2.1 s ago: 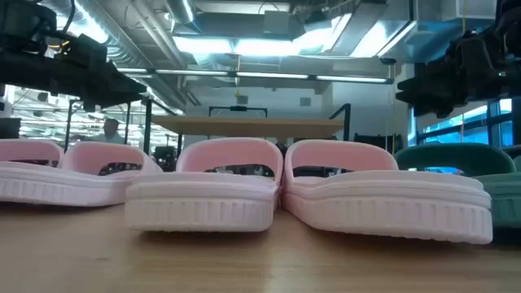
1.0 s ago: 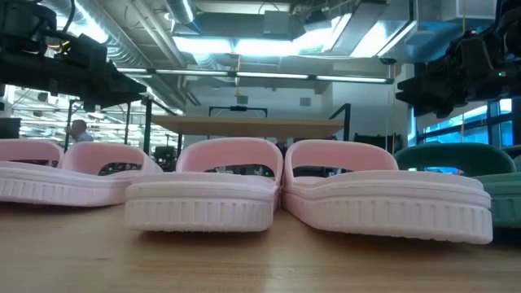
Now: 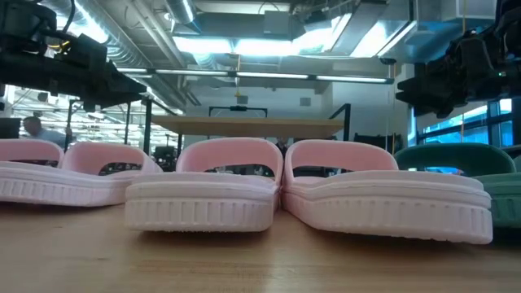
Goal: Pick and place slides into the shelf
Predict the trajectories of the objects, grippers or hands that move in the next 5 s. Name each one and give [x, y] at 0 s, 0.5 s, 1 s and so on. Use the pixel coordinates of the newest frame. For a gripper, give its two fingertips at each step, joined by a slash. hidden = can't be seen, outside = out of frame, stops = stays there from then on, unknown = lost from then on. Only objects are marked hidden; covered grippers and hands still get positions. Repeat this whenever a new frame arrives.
robot's right gripper: [398, 87]/[396, 96] [397, 80]/[396, 90] [398, 71]/[396, 82] [424, 9]/[408, 27] outside/[374, 7] outside/[340, 13] [377, 49]/[364, 63] [439, 132]/[423, 133] [457, 180]/[440, 169] [465, 168]/[452, 156] [458, 161]/[457, 161]

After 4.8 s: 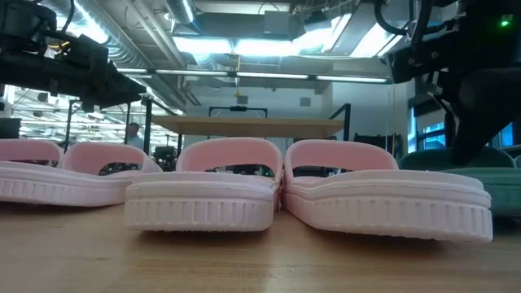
green slide sandal: [471, 180] [472, 166] [349, 83] [263, 56] [240, 98] [232, 106] stops
robot's right gripper: [460, 164]/[456, 160] [457, 141]/[457, 141] [332, 31]/[331, 31] [261, 45]/[261, 45] [240, 85]/[240, 85] [237, 96]/[237, 96] [236, 98]/[238, 94] [236, 99]/[238, 94] [234, 100]/[239, 88] [234, 101]/[238, 88] [241, 92]/[245, 83]

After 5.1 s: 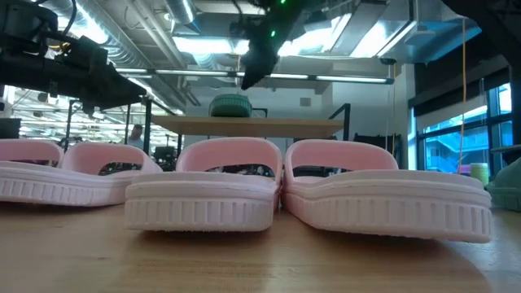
green slide sandal: [511, 185] [511, 185] [511, 185] [511, 185] [491, 145] [471, 105] [433, 70] [327, 53] [280, 77] [276, 98] [274, 99]
robot's right gripper: [243, 87]/[247, 80] [302, 37]/[302, 47] [432, 61]/[427, 63] outside outside outside [384, 40]/[384, 40] [295, 29]/[295, 29] [282, 75]/[283, 75] [281, 92]/[281, 92] [280, 94]/[280, 94]

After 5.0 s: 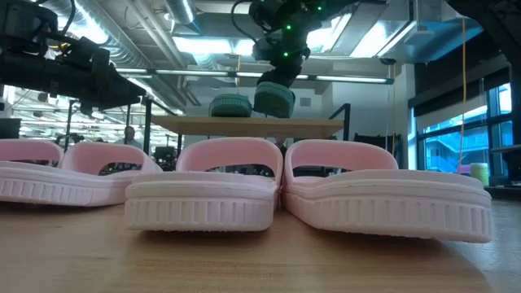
pink slide sandal: [379, 193] [379, 193] [379, 193] [379, 193] [379, 193] [379, 193] [379, 193] [379, 193] [379, 193] [379, 193] [364, 181]
robot's right gripper: [280, 94]/[280, 94] [279, 101]/[279, 101] [276, 110]/[277, 109] [274, 113]/[277, 107] [273, 99]/[279, 91] [272, 78]/[279, 73] [284, 51]/[289, 48] [308, 52]/[306, 48] [346, 88]/[338, 87] [342, 124]/[333, 115] [336, 164]/[330, 144]

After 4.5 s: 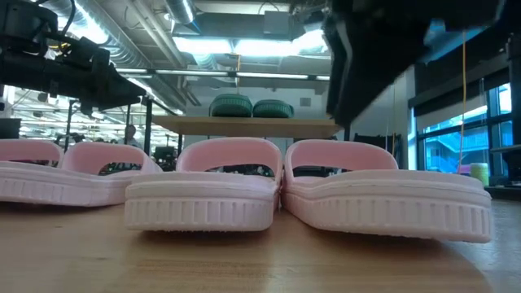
pink slide sandal: [379, 193] [364, 181] [349, 168] [327, 155] [323, 161] [321, 173] [320, 179] stops
robot's right gripper: [342, 124]/[333, 115] [336, 164]/[330, 144] [332, 150]/[332, 150] [319, 139]/[319, 139] [316, 143]/[316, 143] [315, 158]/[315, 157] [315, 167]/[316, 159] [315, 172]/[318, 158] [315, 149]/[317, 135] [329, 134]/[317, 142] [342, 179]/[331, 185]

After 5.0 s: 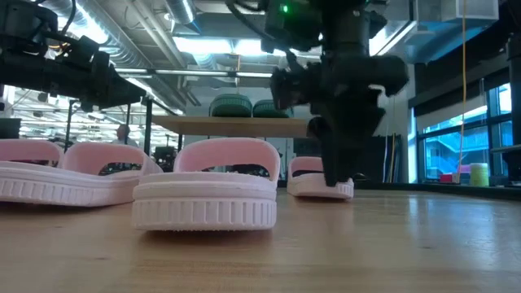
pink slide sandal: [320, 180] [315, 179] [310, 178] stops
pink slide sandal: [208, 186] [208, 186] [208, 186] [208, 186] [208, 186] [208, 186] [208, 186] [208, 186] [208, 186] [226, 161] [249, 129]
robot's right gripper: [342, 179]/[331, 185] [329, 188]/[323, 187] [321, 188]/[319, 185] [318, 187]/[318, 184] [327, 176]/[324, 177] [299, 115]/[297, 120] [253, 59]/[254, 72] [239, 99]/[238, 102] [251, 141]/[248, 133] [254, 163]/[253, 155] [253, 125]/[253, 125]

